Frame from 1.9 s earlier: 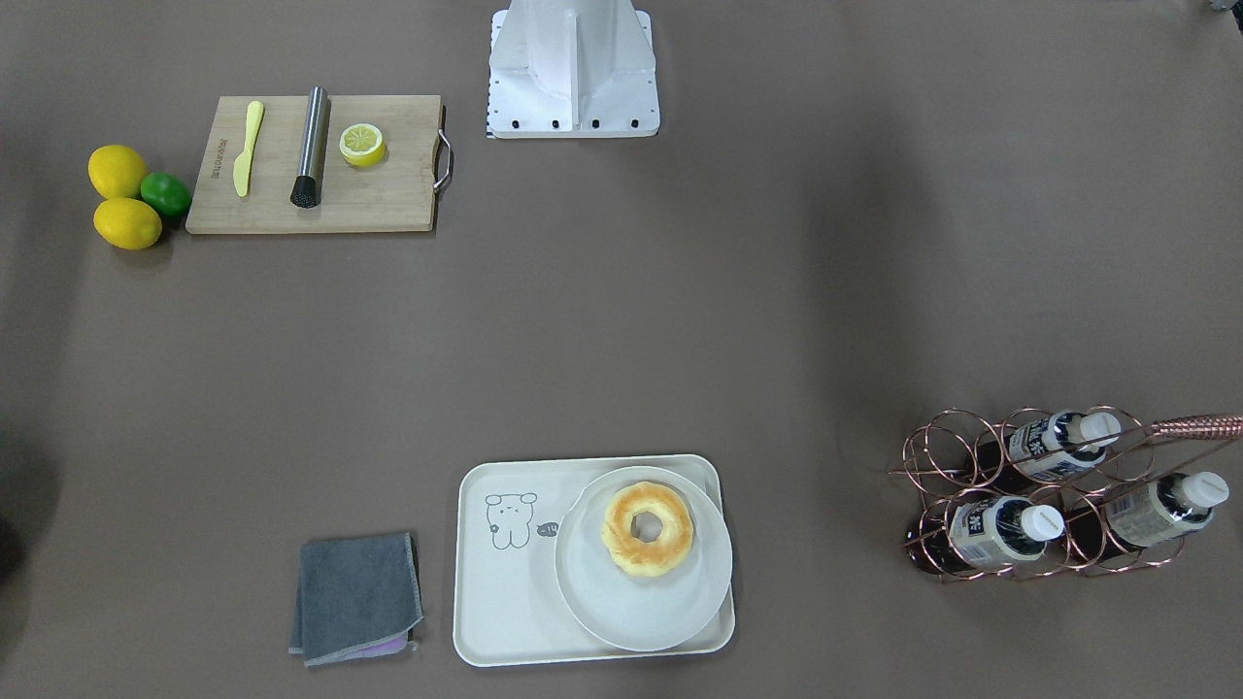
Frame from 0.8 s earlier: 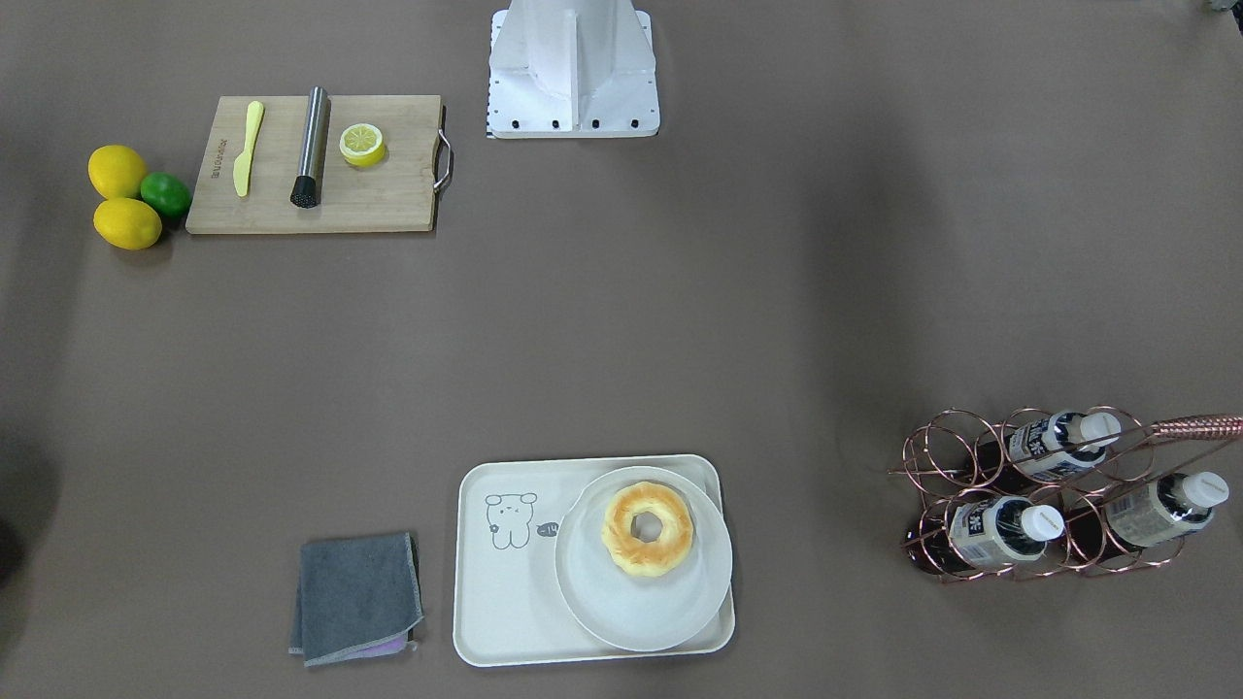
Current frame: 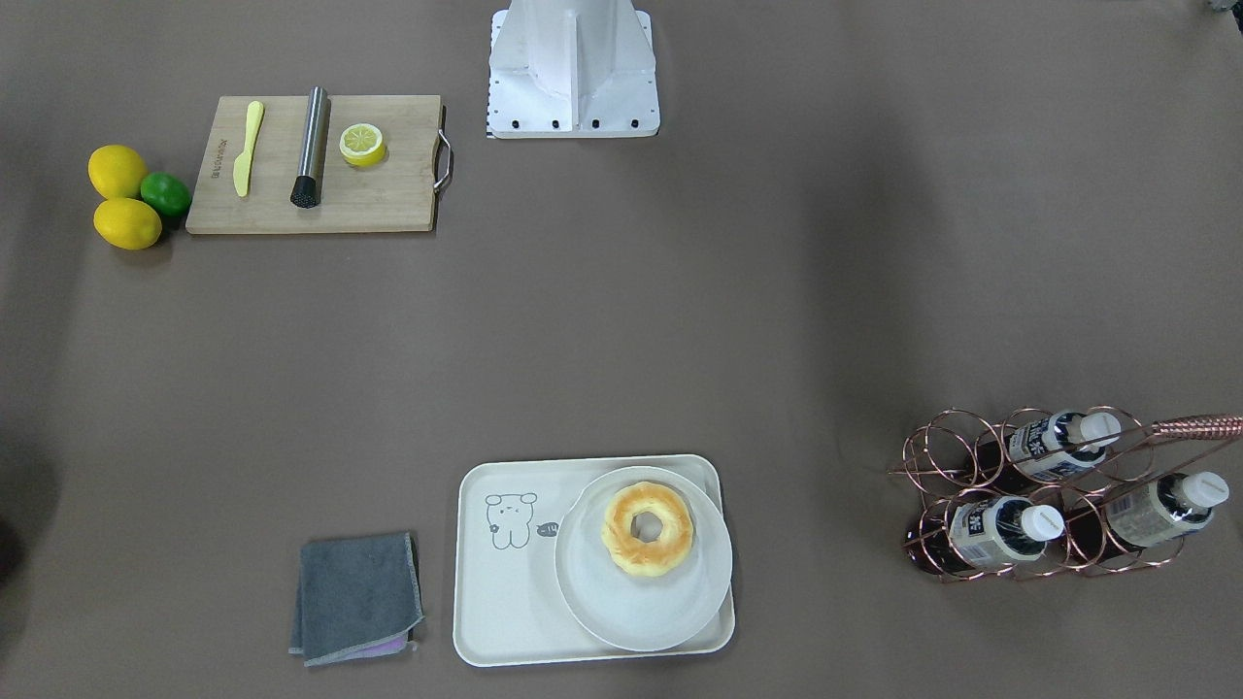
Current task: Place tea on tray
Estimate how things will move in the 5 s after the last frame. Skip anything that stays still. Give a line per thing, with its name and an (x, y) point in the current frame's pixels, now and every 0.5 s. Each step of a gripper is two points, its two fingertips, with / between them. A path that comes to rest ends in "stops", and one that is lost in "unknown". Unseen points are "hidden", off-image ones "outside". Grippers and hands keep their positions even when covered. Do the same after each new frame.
robot's left gripper: outside outside outside outside outside outside outside/(1208, 267) (1206, 291)/(1126, 265) (1131, 313)/(1054, 301) (1122, 355)/(1037, 354) (1124, 381)/(1037, 378)

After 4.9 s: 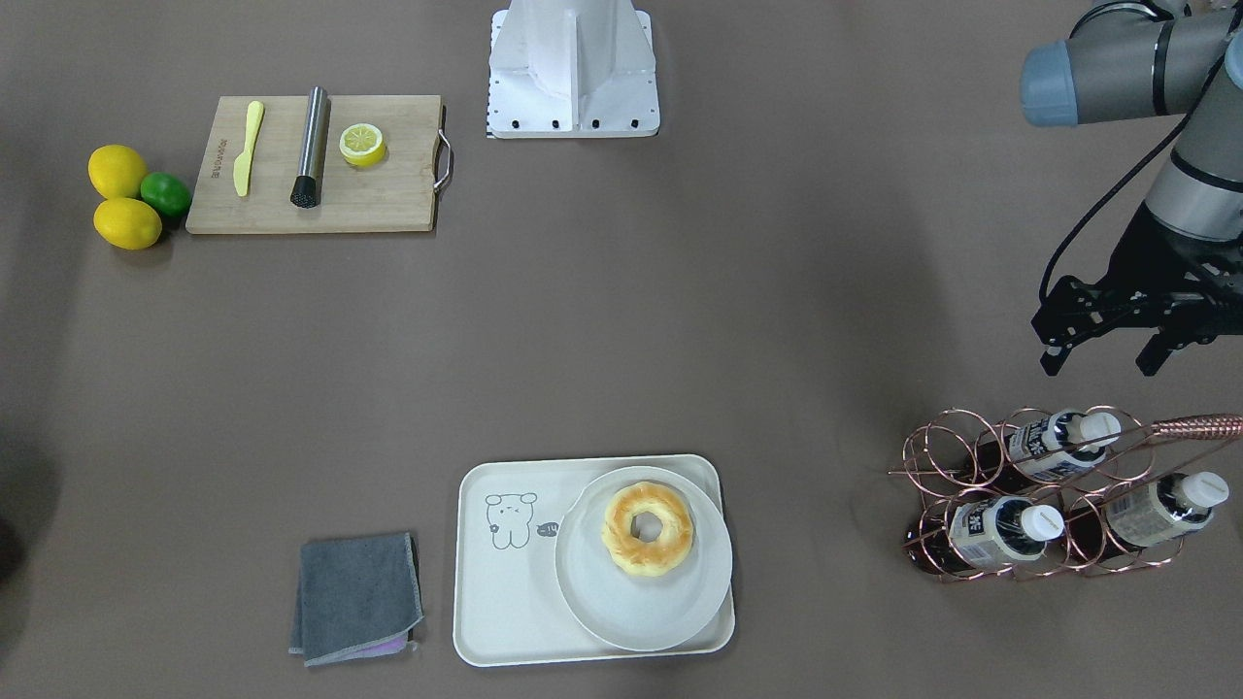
dark tea bottle with white cap: (1035, 449) (1035, 449) (1035, 449) (1036, 448) (1050, 448) (1064, 447) (1096, 400) (1129, 352) (983, 289) (829, 254) (726, 245)
robot's left gripper: (1125, 377)/(1037, 374) (1118, 407)/(1033, 402) (1121, 430)/(1039, 425) (1125, 432)/(1047, 427) (1100, 436)/(1066, 435) (1139, 438)/(1108, 437) (1201, 391)/(1167, 390) outside/(1224, 316) (1070, 241)/(1038, 240) (884, 198)/(853, 200) (760, 193)/(729, 196)

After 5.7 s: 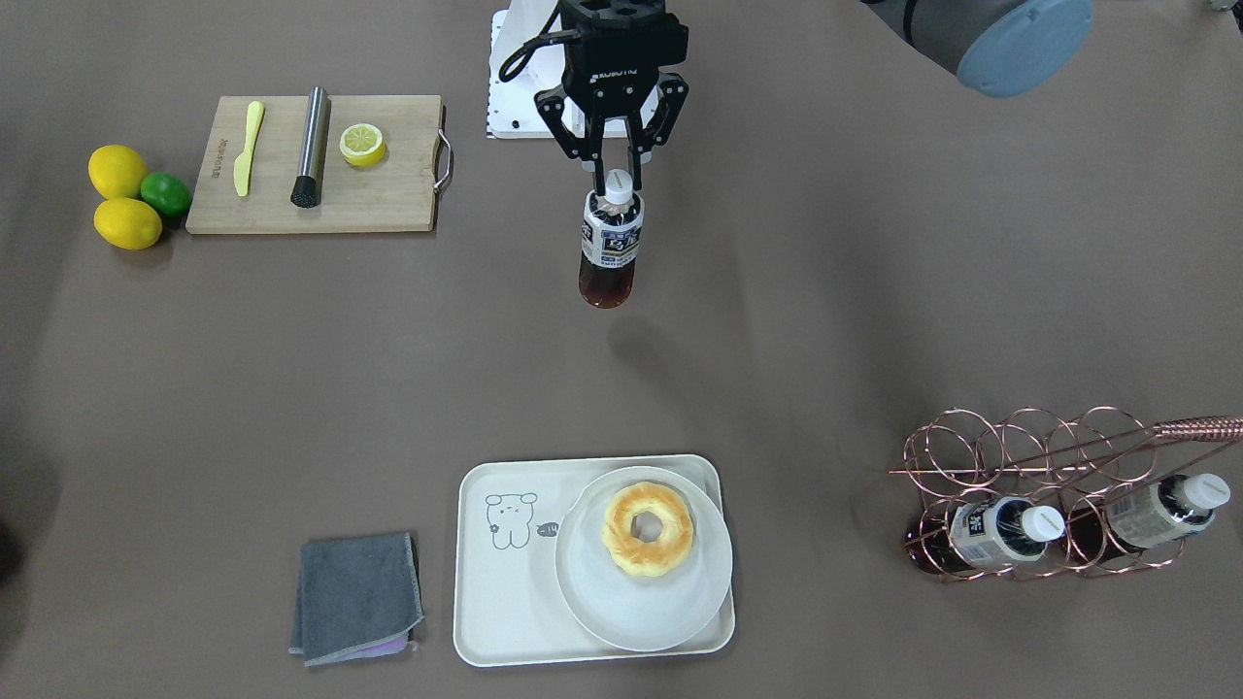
dark tea bottle with white cap: (610, 245) (597, 263) (586, 280) stops
robot's left gripper: (634, 189)/(604, 193) (606, 219)/(578, 222) (606, 230)/(578, 233) (613, 233)/(578, 237) (631, 209)/(550, 213) (696, 226)/(613, 222) (827, 291)/(743, 286) (1041, 292)/(955, 287) outside/(1210, 267) outside outside
robot's right gripper: outside outside outside outside outside outside outside outside (75, 261)/outside (328, 240)/(236, 244) (488, 202)/(401, 203)

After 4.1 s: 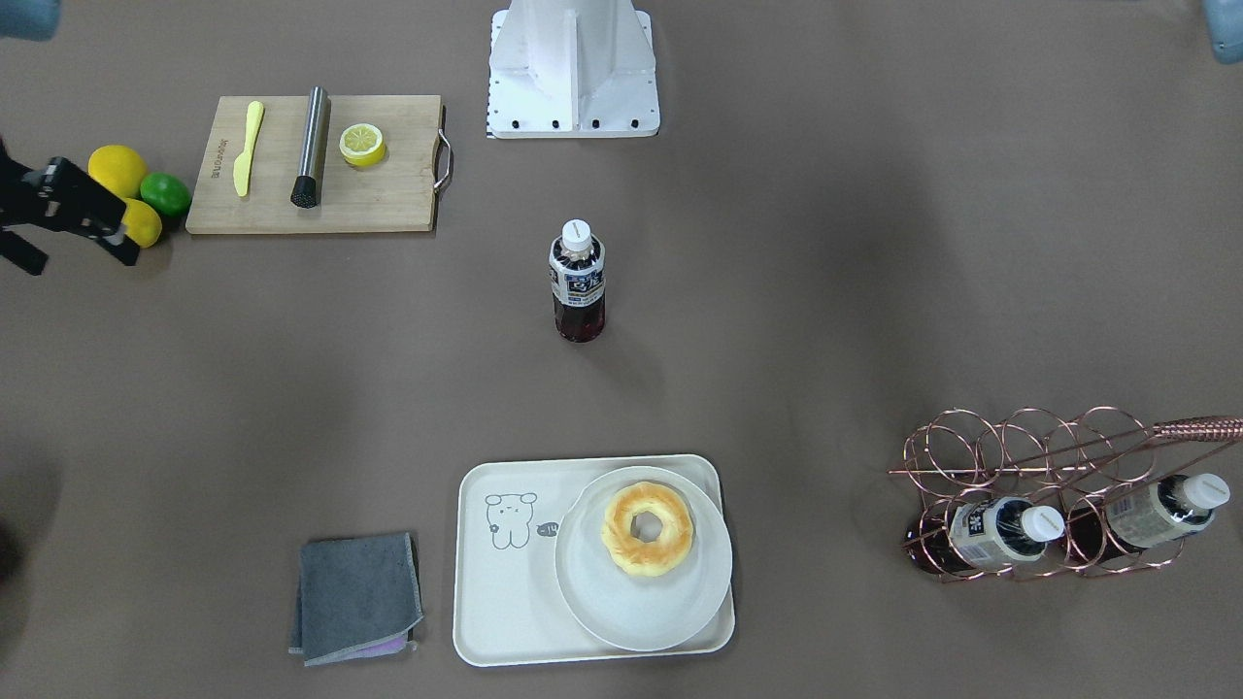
dark tea bottle with white cap: (577, 284) (577, 284) (577, 284) (577, 284) (577, 284) (577, 284) (577, 284) (577, 284) (575, 289) (573, 295) (542, 366)
robot's right gripper: (137, 262)/(48, 271) (377, 227)/(285, 229) (510, 201)/(424, 201) (574, 201)/(491, 202) (603, 218)/(522, 220) (609, 235)/(535, 237) (598, 243)/(546, 244) (598, 244)/(547, 244) (588, 246)/(560, 246) (585, 253)/(556, 253) (586, 284)/(554, 281)

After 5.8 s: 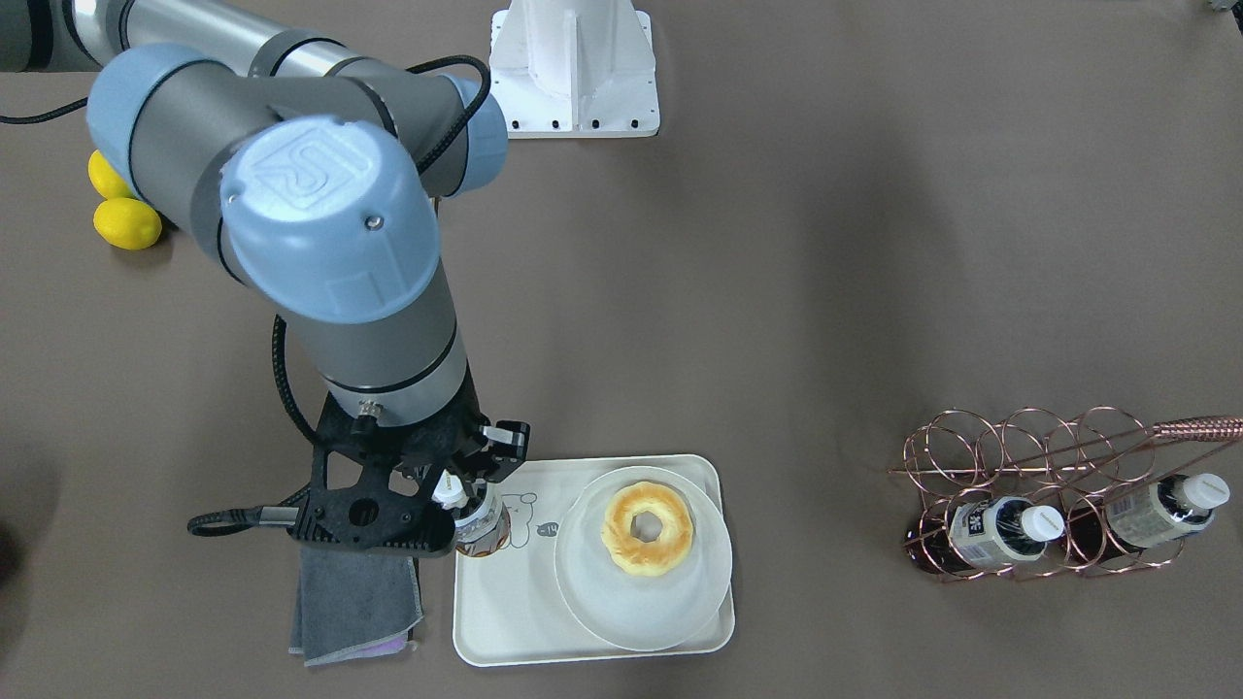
dark tea bottle with white cap: (474, 518) (480, 529) (487, 540) stops
robot's right gripper: (471, 487)/(433, 485) (486, 528)/(449, 527) (500, 529)/(464, 529) (506, 528)/(469, 528) (542, 489)/(439, 490) (501, 346)/(392, 336) (240, 331)/(129, 325) outside outside outside outside

